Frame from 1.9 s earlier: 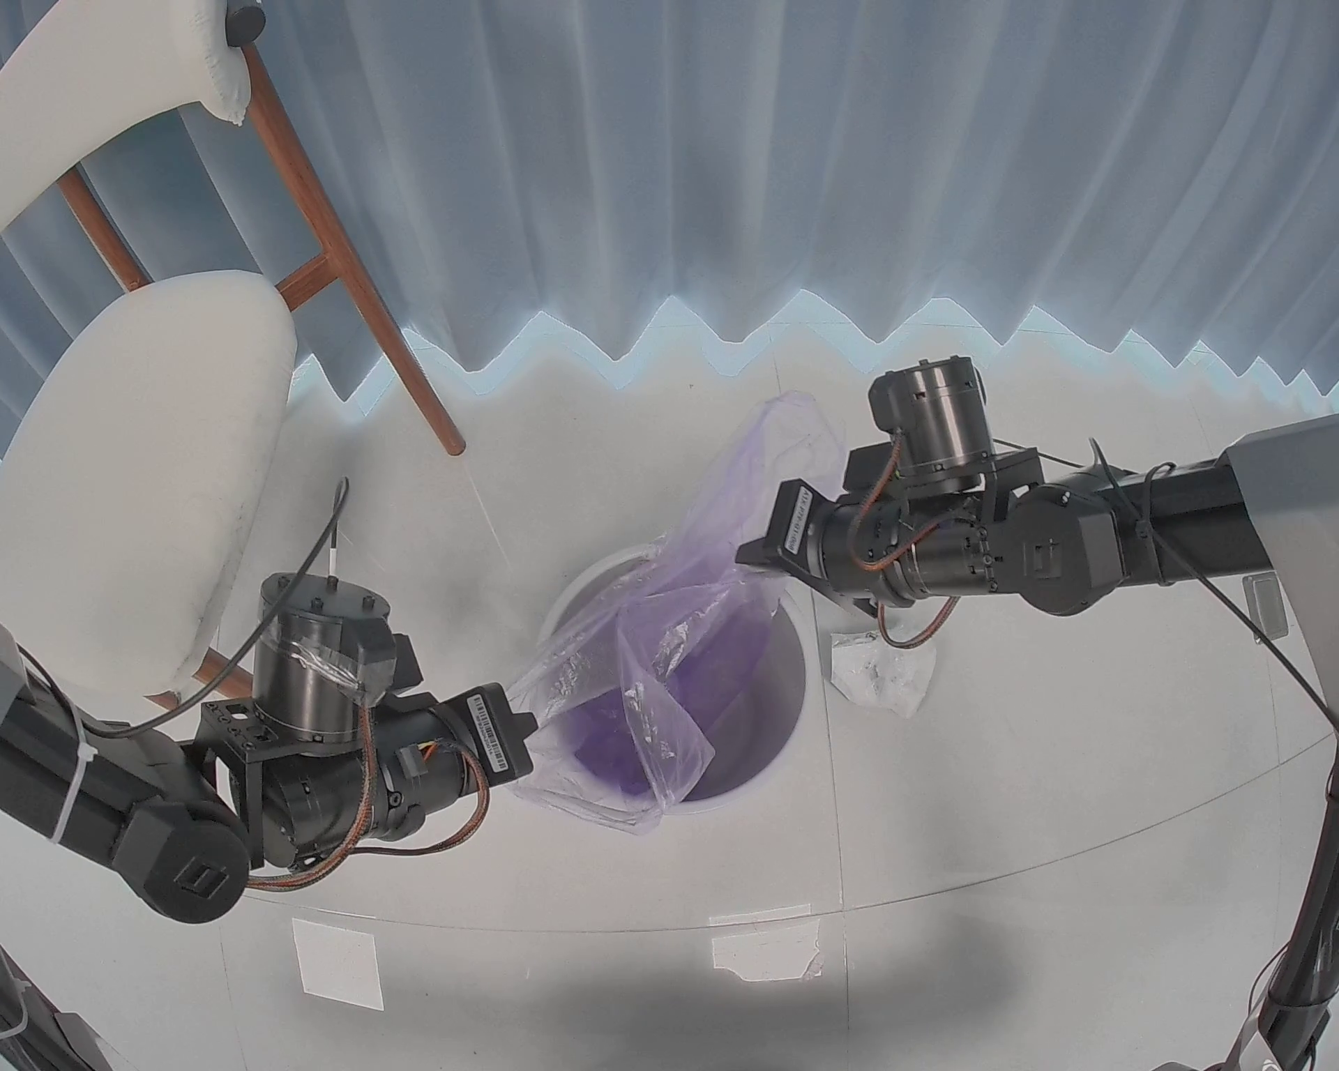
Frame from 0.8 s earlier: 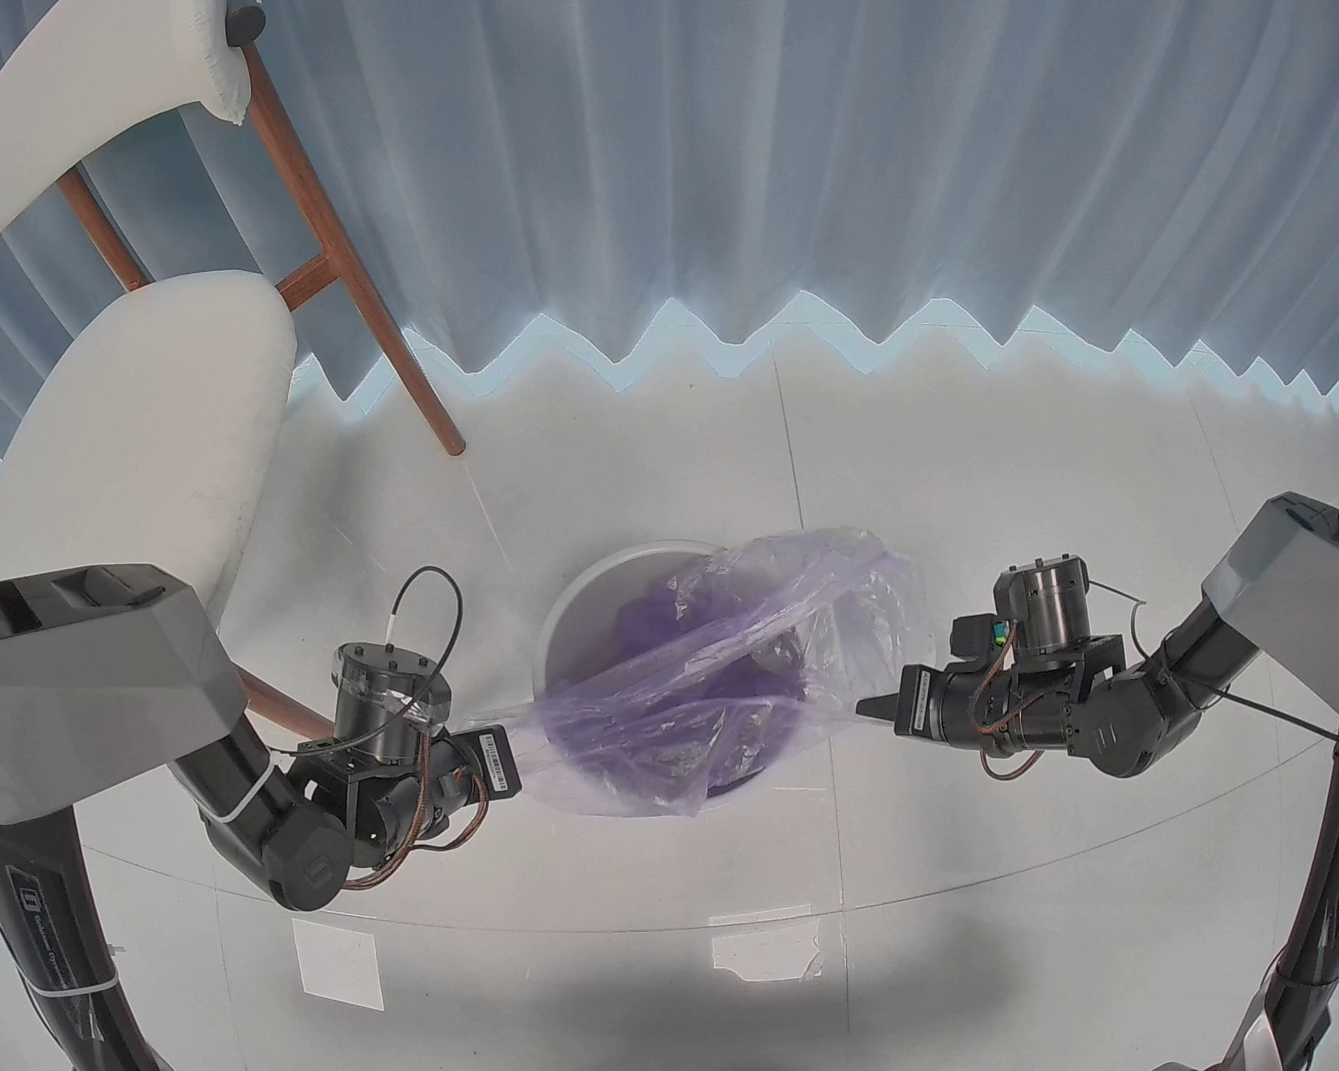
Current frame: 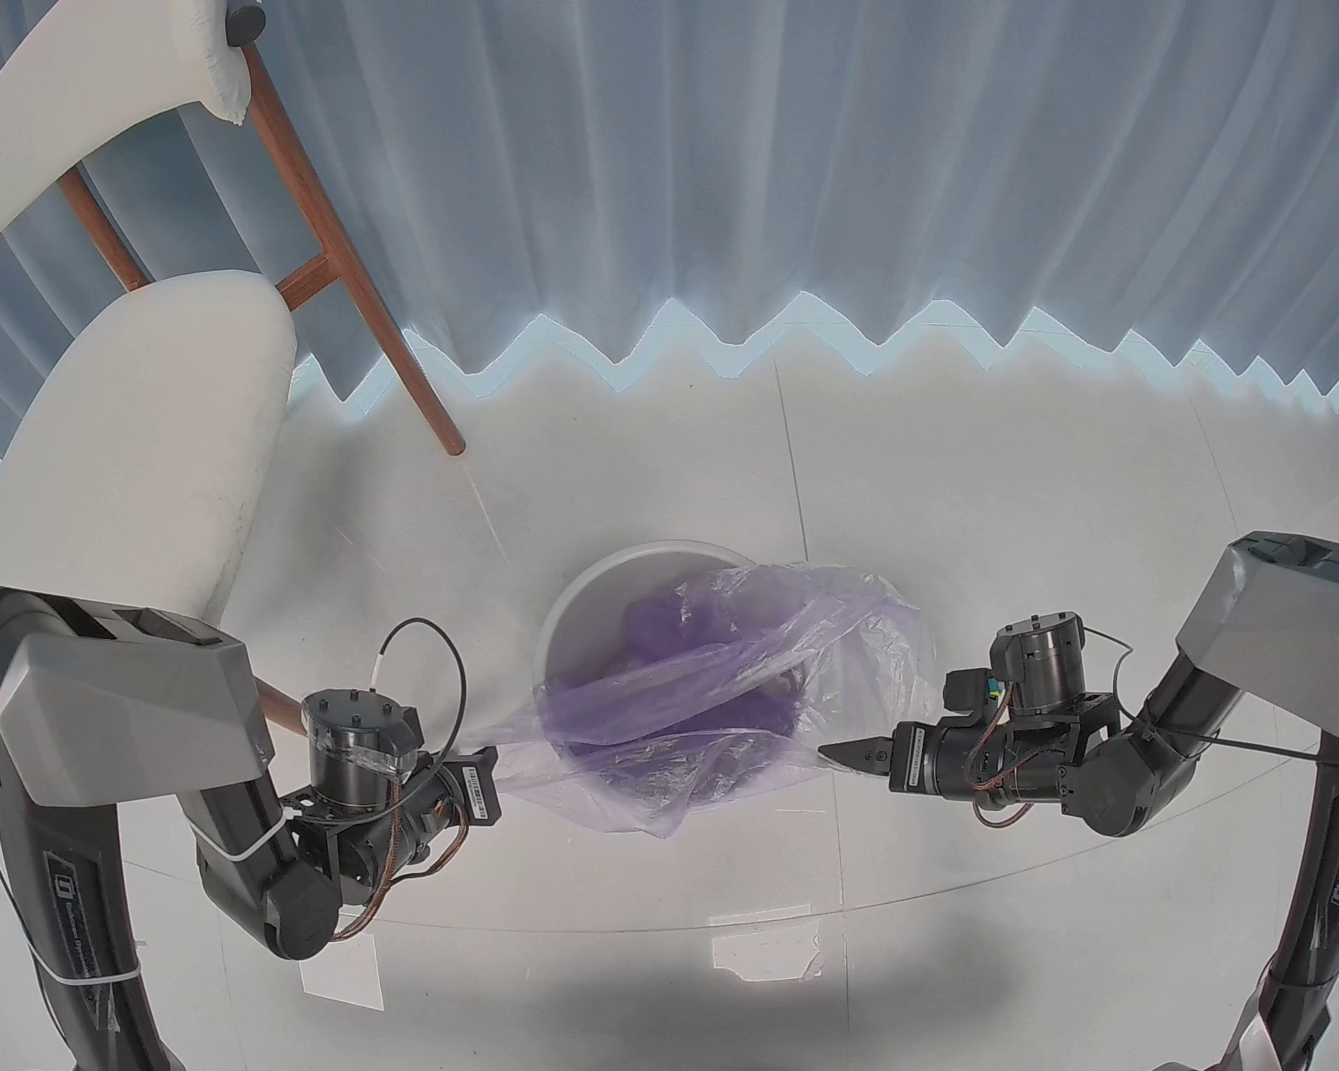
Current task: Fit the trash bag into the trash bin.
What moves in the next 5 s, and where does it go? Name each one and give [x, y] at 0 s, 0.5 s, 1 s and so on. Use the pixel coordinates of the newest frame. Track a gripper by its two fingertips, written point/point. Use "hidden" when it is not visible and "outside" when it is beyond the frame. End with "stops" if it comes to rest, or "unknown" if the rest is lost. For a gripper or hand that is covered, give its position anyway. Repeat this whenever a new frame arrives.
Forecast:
purple plastic trash bag: [718, 692] [716, 694] [720, 736] [726, 780] [728, 803] [728, 805] [728, 805] [728, 805] [728, 805] [714, 787] [696, 762]
robot's left gripper: [459, 753]/[491, 753] [417, 700]/[516, 692] [422, 786]/[518, 813] [486, 770]/[580, 788] [548, 813]/[658, 876] [587, 757]/[694, 831] [609, 748]/[714, 819] [625, 763]/[728, 838] [657, 773]/[761, 853] [680, 746]/[690, 752] [633, 621]/[639, 622]
robot's right gripper: [825, 758]/[885, 766] [869, 752]/[935, 768] [899, 711]/[956, 741] [869, 721]/[928, 747] [899, 745]/[955, 773] [933, 714]/[980, 752] [938, 710]/[983, 749] [940, 712]/[986, 751] [942, 709]/[988, 751] [946, 700]/[991, 744] [870, 741]/[929, 771]

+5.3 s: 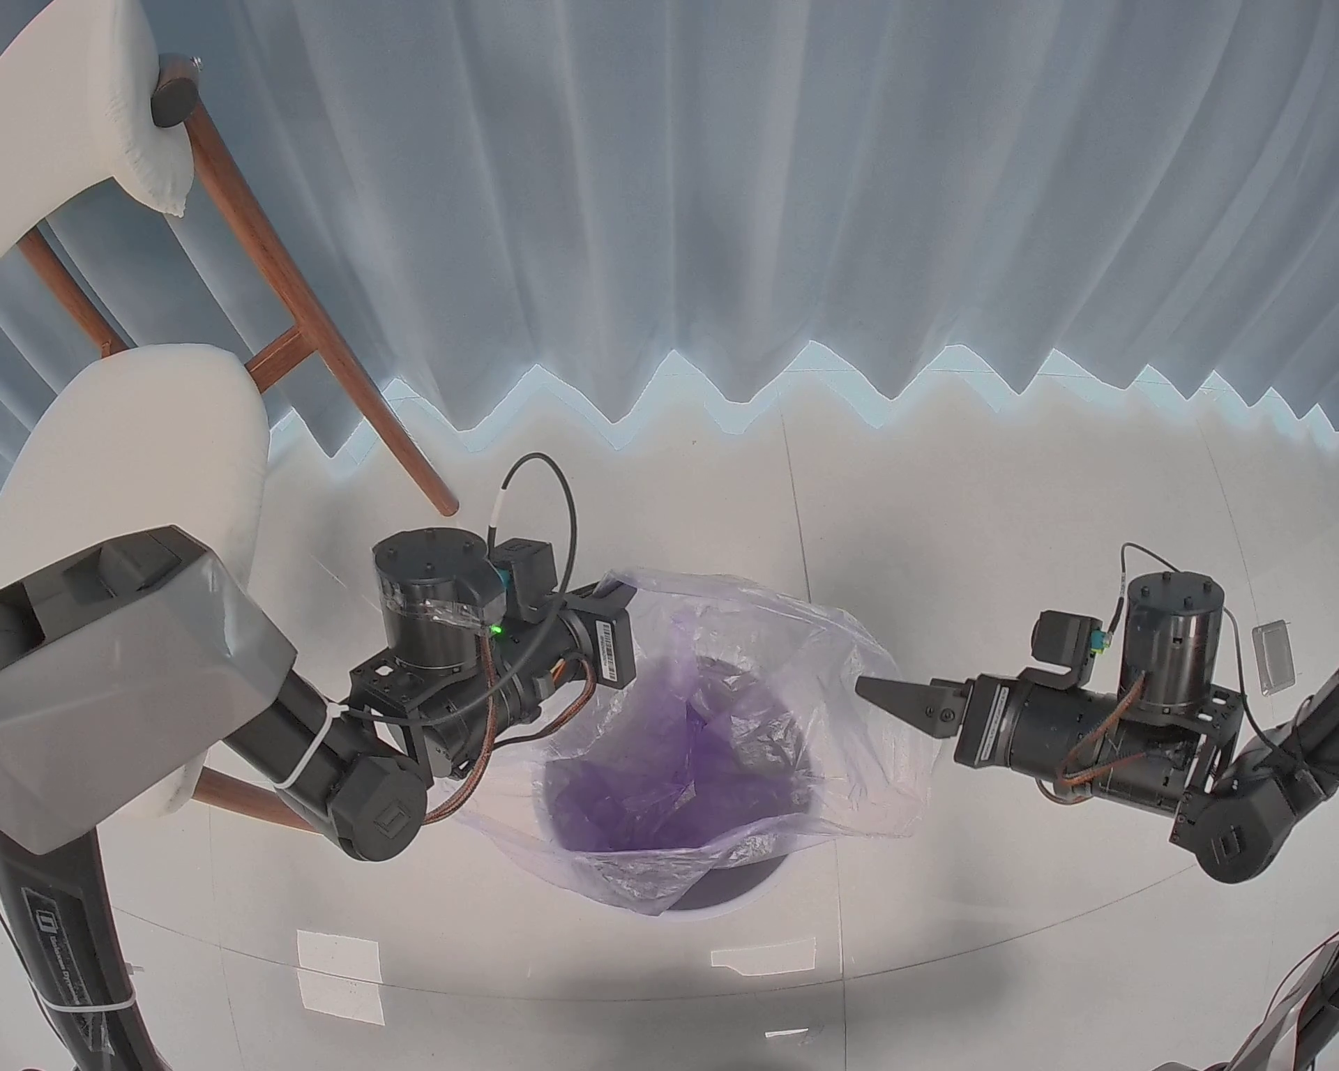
purple plastic trash bag: [690, 747] [688, 736] [678, 709] [674, 726] [669, 742] stops
robot's left gripper: [626, 583]/[632, 584] [616, 567]/[622, 568] [592, 564]/[597, 563] [581, 594]/[586, 592] [575, 623]/[580, 621] [554, 645]/[558, 643] [502, 671]/[558, 612] [476, 688]/[527, 619] [458, 701]/[524, 654] [422, 712]/[494, 665] [432, 808]/[508, 763]
robot's right gripper: [866, 690]/[937, 693] [863, 666]/[918, 671] [857, 603]/[860, 606] [842, 612]/[845, 615] [830, 668]/[833, 671] [833, 705]/[836, 707] [837, 715]/[852, 727] [868, 687]/[912, 749] [897, 682]/[938, 749] [884, 691]/[927, 756] [850, 701]/[900, 770]

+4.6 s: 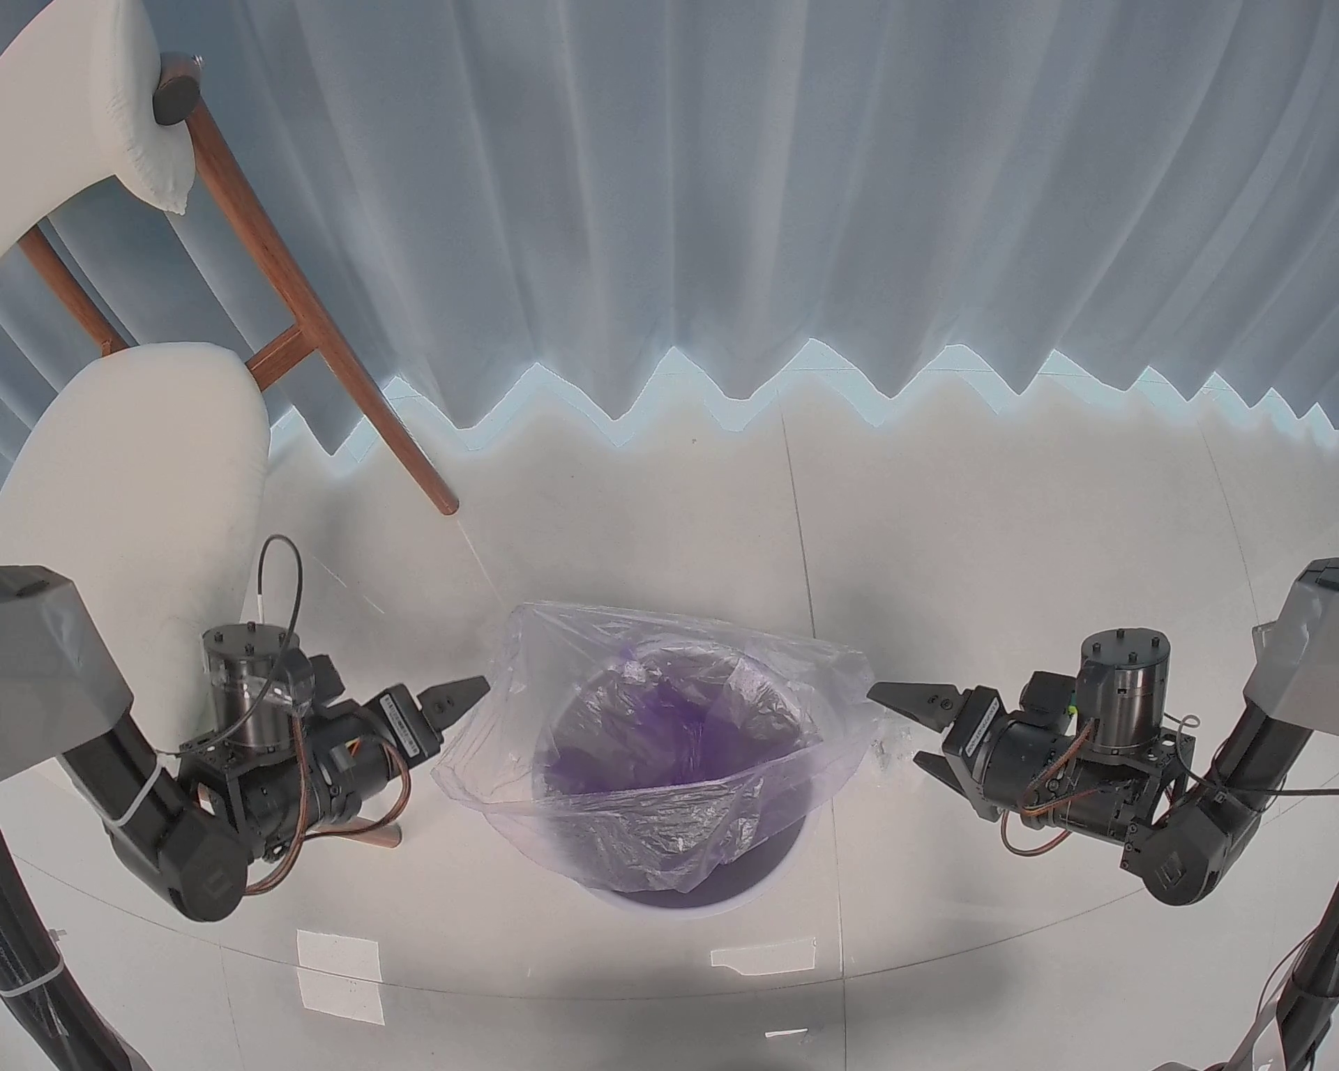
purple plastic trash bag: [661, 749] [661, 749] [661, 749] [661, 749] [663, 759] [666, 767] [669, 774] [668, 781] [670, 785] stops
robot's left gripper: [412, 734]/[485, 688] [445, 822]/[520, 771] [477, 857]/[539, 786] [509, 844]/[543, 805] [506, 875]/[510, 872] [538, 889]/[543, 887] [571, 892]/[575, 890] [586, 911]/[590, 910] [600, 930]/[604, 929] [588, 930]/[593, 929] [556, 947]/[561, 946]
robot's right gripper: [877, 698]/[921, 762] [847, 693]/[897, 766] [808, 707]/[866, 780] [784, 749]/[832, 800] [840, 856]/[844, 859] [825, 842]/[830, 846] [758, 718]/[834, 789] [727, 723]/[815, 785] [745, 769]/[780, 789] [796, 813]/[802, 816] [835, 880]/[841, 882]

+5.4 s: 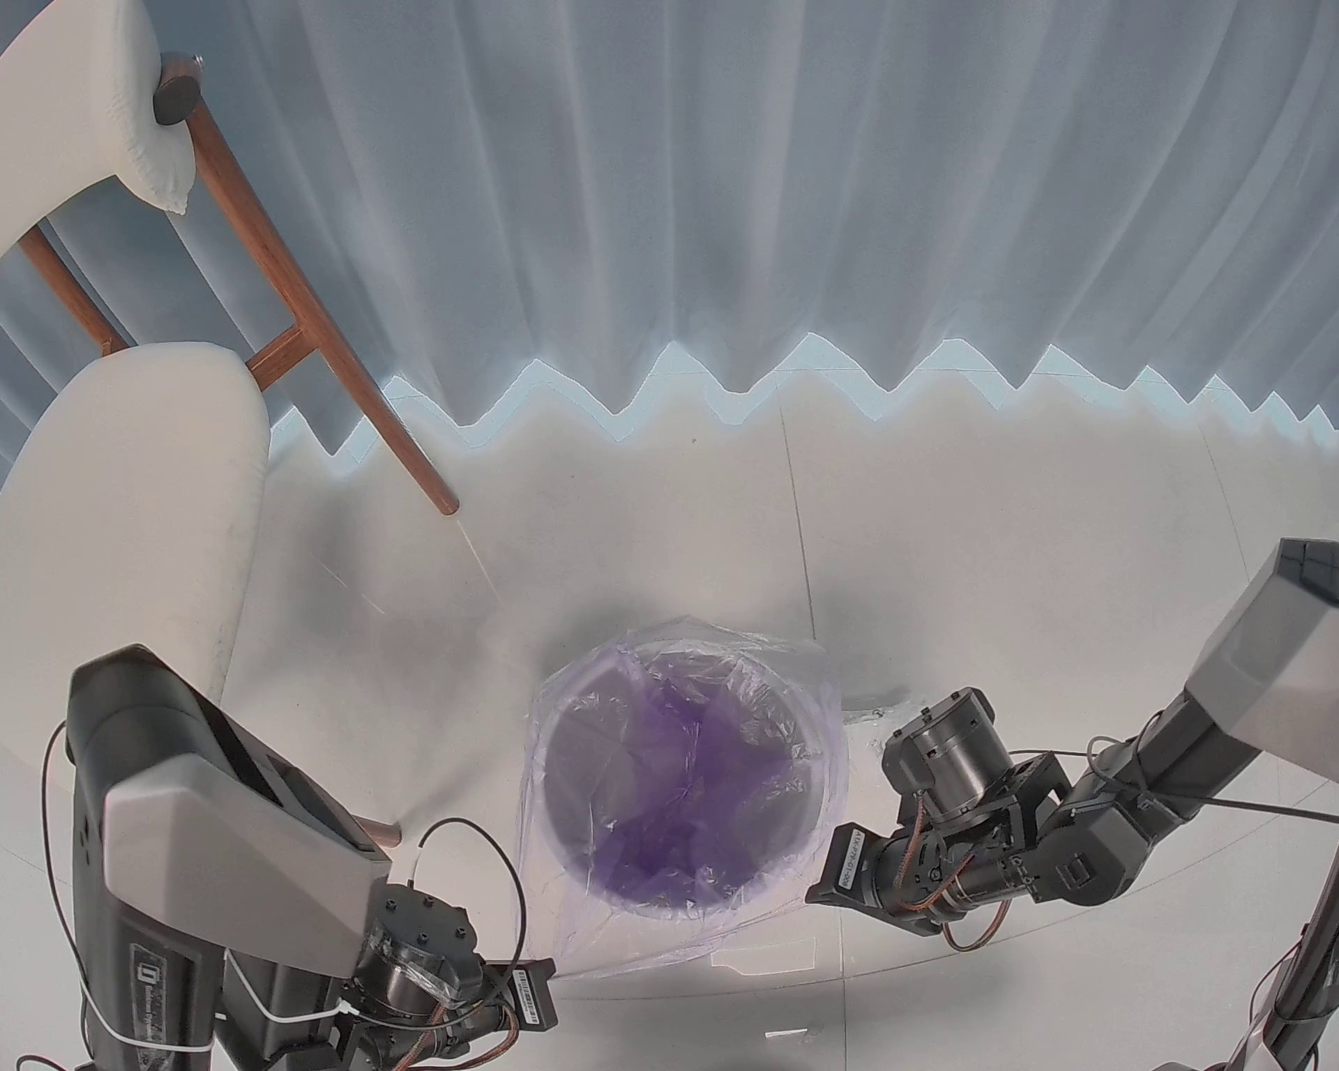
purple plastic trash bag: [678, 795] [672, 793] [672, 778] [670, 780] [668, 782] [667, 782] [667, 782] [667, 811] [669, 826] [670, 837] [672, 847]
robot's left gripper: [543, 966]/[548, 966] [532, 962]/[537, 962] [537, 909]/[541, 908] [513, 910]/[552, 904] [441, 872]/[535, 853] [388, 756]/[458, 713] [346, 669]/[409, 612] [362, 658]/[429, 615] [401, 823]/[494, 803] [469, 777]/[563, 757] [461, 762]/[549, 745]
robot's right gripper: [818, 899]/[823, 901] [804, 888]/[809, 890] [829, 849]/[834, 851] [812, 839]/[868, 867] [850, 839]/[937, 884] [918, 679]/[979, 731] [1020, 693]/[1069, 733] [1030, 710]/[1077, 747] [1029, 731]/[1077, 765] [1027, 728]/[1075, 763] [1018, 721]/[1068, 757]

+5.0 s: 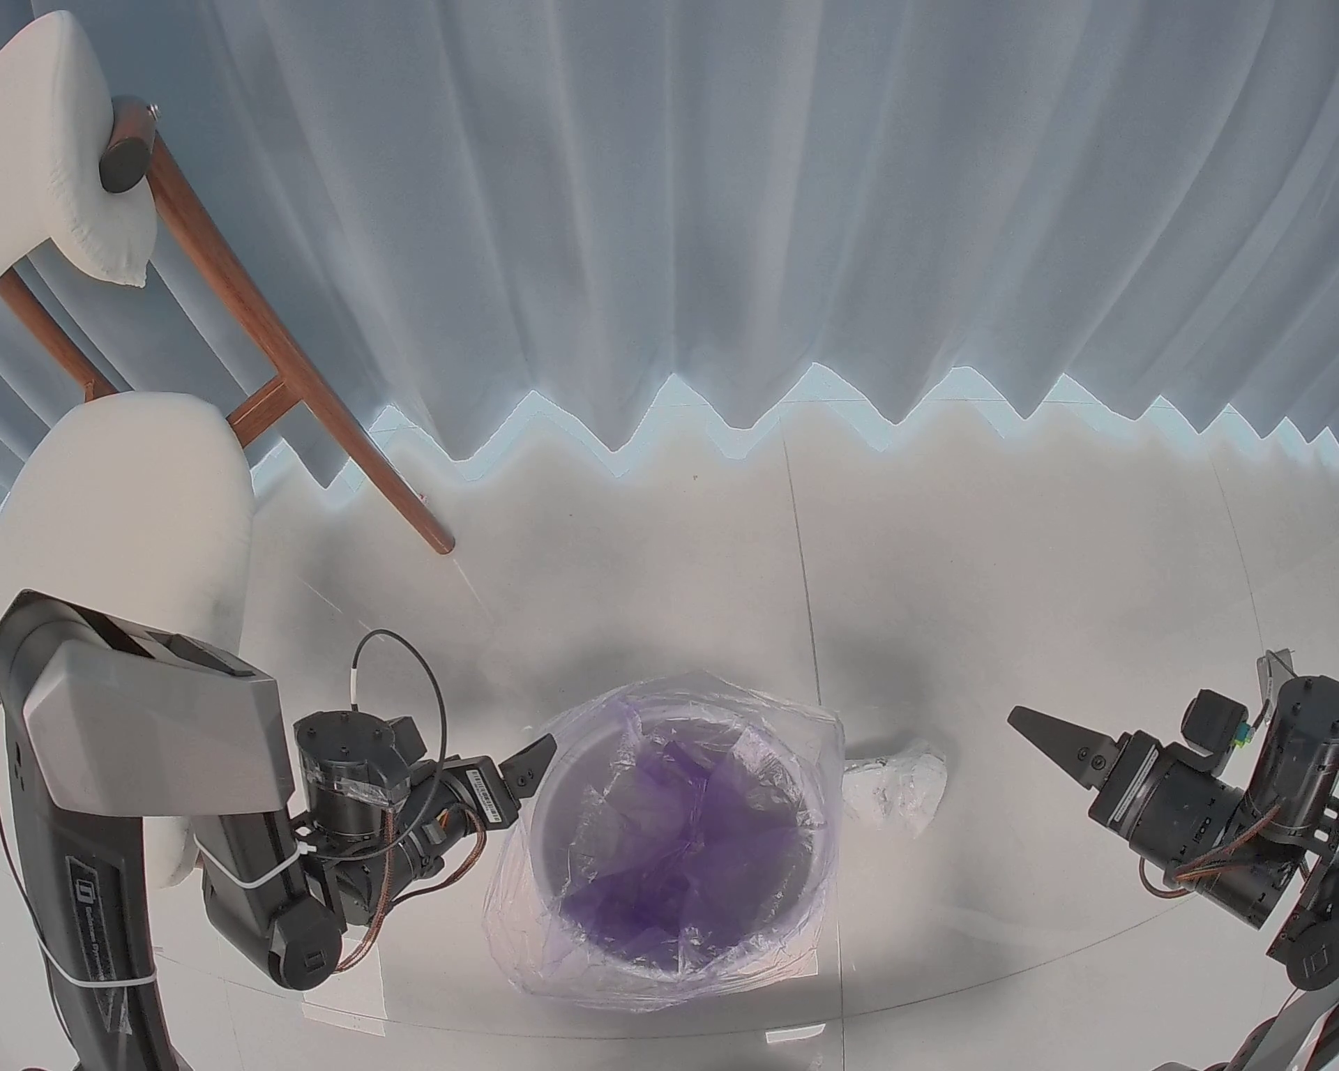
robot's left gripper: [461, 762]/[549, 745] [473, 768]/[562, 753] [481, 759]/[570, 743] [509, 752]/[527, 748] [513, 751]/[517, 749] [510, 767]/[527, 759] [447, 753]/[518, 712] [436, 729]/[516, 685] [427, 730]/[511, 690] [410, 728]/[493, 688] [397, 751]/[482, 717]
robot's right gripper: [1018, 721]/[1068, 757] [1015, 725]/[1066, 761] [1013, 727]/[1064, 763] [1011, 735]/[1063, 771] [1013, 733]/[1065, 769] [1011, 732]/[1063, 768] [1008, 737]/[1062, 774] [939, 727]/[996, 766] [840, 739]/[905, 772] [817, 760]/[867, 782] [838, 772]/[842, 774]

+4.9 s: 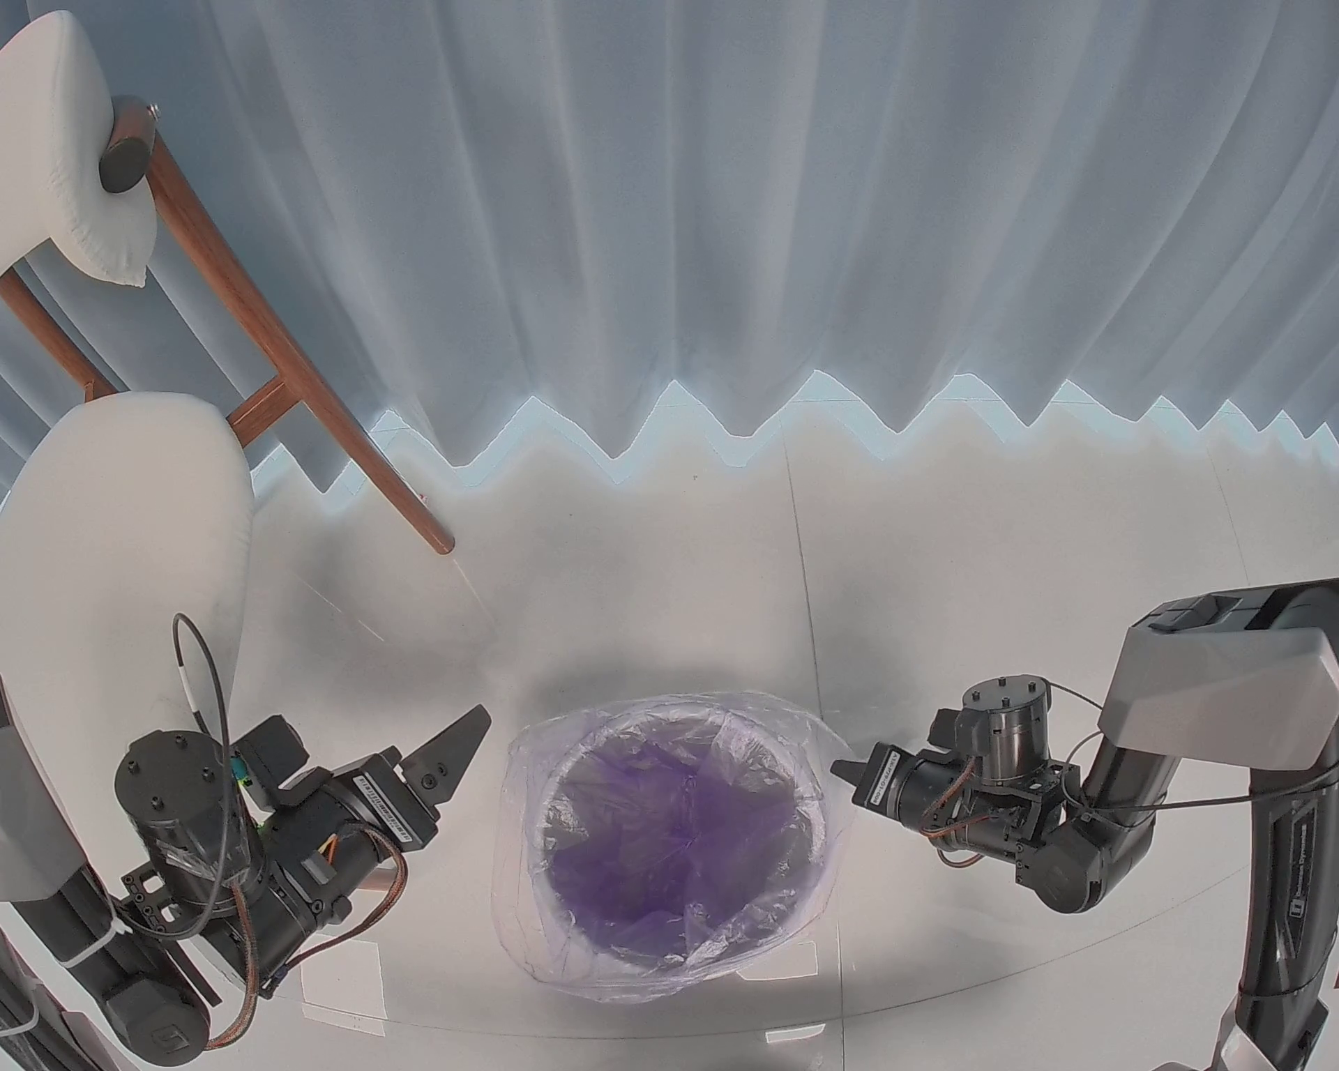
purple plastic trash bag: [672, 845] [682, 843] [680, 841] [683, 794] [682, 725] [679, 655] [678, 641] [678, 633] stops
robot's left gripper: [398, 753]/[483, 719] [384, 741]/[467, 705] [365, 738]/[447, 697] [381, 769]/[454, 719] [409, 790]/[483, 742] [436, 854]/[524, 802] [432, 757]/[472, 664] [325, 638]/[260, 504] [271, 651]/[174, 522] [262, 663]/[164, 535] [259, 662]/[160, 534]
robot's right gripper: [838, 771]/[842, 772] [852, 775]/[856, 776] [829, 772]/[892, 788] [916, 729]/[971, 774] [953, 741]/[1002, 788] [905, 758]/[959, 803] [812, 716]/[869, 773] [729, 708]/[791, 773] [708, 685]/[768, 751] [697, 666]/[753, 730] [737, 709]/[740, 713]

